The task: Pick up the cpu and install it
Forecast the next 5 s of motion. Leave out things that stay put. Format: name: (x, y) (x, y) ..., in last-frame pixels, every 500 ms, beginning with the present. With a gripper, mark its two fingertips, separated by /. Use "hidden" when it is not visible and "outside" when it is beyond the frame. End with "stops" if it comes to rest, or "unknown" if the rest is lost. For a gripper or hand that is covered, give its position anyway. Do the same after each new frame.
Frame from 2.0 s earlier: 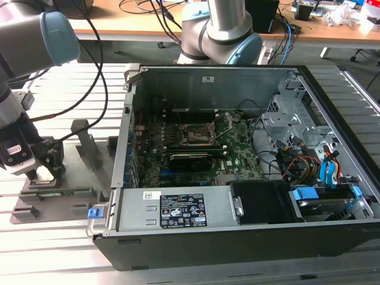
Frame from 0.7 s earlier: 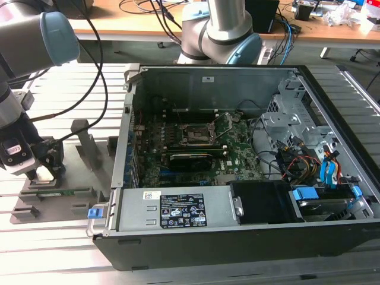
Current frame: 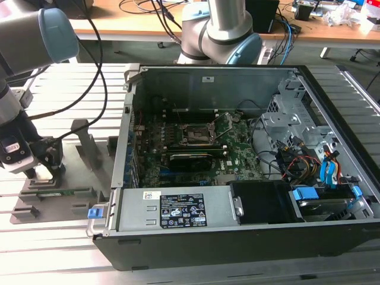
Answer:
square silver CPU chip: (43, 173) (42, 171) (40, 169) (37, 165) (35, 162) (32, 159) (29, 156) (26, 151) (23, 147) (19, 143) (16, 139)
gripper: (56, 176)/(35, 178) (55, 175)/(34, 176) (54, 173)/(32, 175) (51, 169)/(29, 171) (49, 166)/(27, 168) (47, 163)/(24, 165) (43, 158)/(20, 160) (41, 155)/(18, 157) (39, 151)/(15, 153) (36, 147)/(11, 149) (32, 142)/(6, 143)

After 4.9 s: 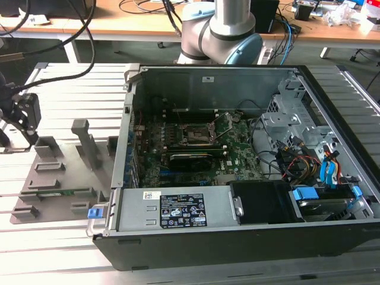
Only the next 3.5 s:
square silver CPU chip: (17, 140) (12, 134) (7, 127) (4, 121) (3, 114) (2, 107) (1, 100) (0, 94)
gripper: (33, 143)/(8, 145) (28, 136)/(2, 138) (25, 131)/outside (21, 125)/outside (17, 119)/outside (14, 113)/outside (15, 107)/outside (13, 98)/outside

